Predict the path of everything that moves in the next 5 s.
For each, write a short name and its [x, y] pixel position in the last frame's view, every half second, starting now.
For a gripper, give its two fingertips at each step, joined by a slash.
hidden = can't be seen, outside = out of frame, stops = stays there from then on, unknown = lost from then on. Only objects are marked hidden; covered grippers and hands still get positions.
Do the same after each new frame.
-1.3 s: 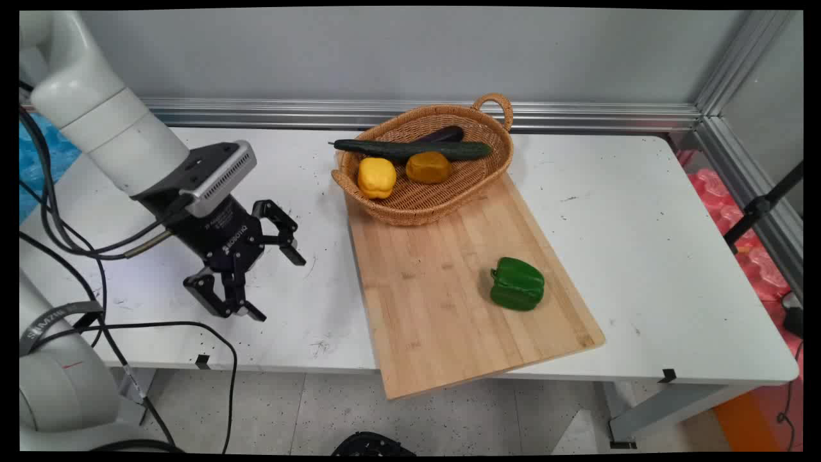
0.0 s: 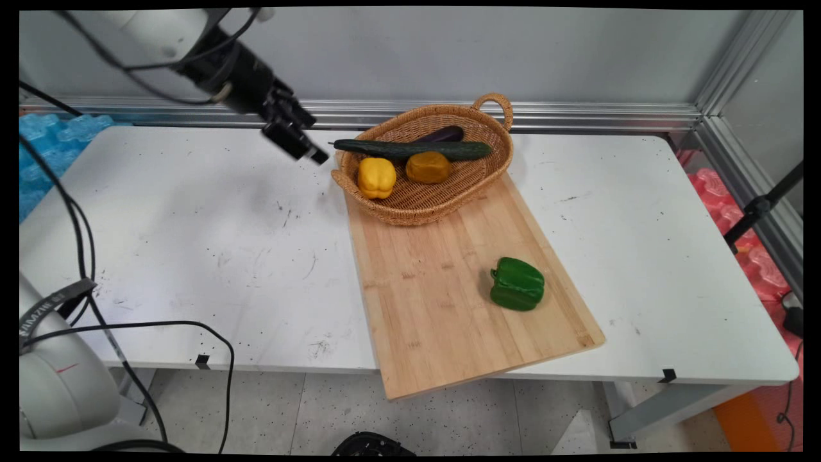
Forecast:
long green cucumber: [414, 150] [414, 150] [414, 150] [414, 150] [414, 150] [415, 151] [411, 138] [405, 118] [399, 98] [409, 118] [419, 138]
black robot gripper: [323, 159]/[312, 126] [359, 131]/[344, 115] [375, 130]/[361, 113] [389, 145]/[377, 126] [401, 160]/[391, 138] [402, 161]/[396, 145] [397, 148]/[393, 134] [391, 130]/[387, 116] [385, 112]/[381, 98] [397, 134]/[392, 118] [410, 157]/[403, 138]

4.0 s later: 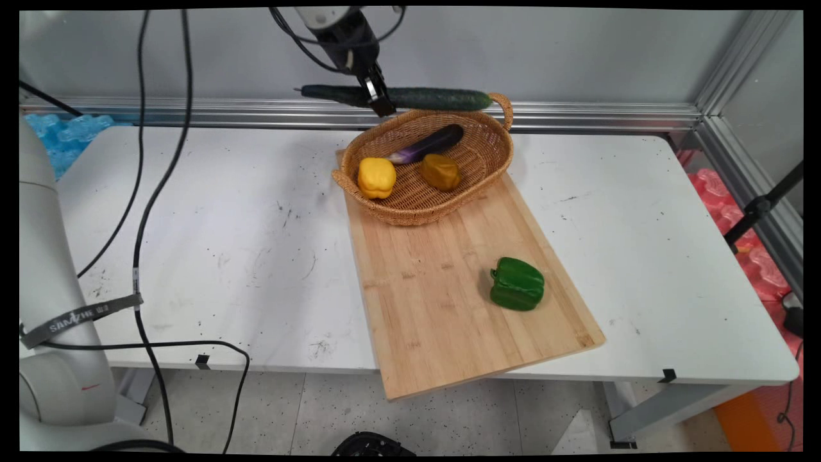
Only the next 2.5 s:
long green cucumber: [399, 98] [409, 118] [419, 138] [428, 163] [432, 202] [439, 230]
black robot gripper: [385, 112]/[381, 98] [397, 134]/[392, 118] [410, 157]/[403, 138] [421, 183]/[412, 162] [428, 223]/[419, 202] [436, 251]/[425, 228]

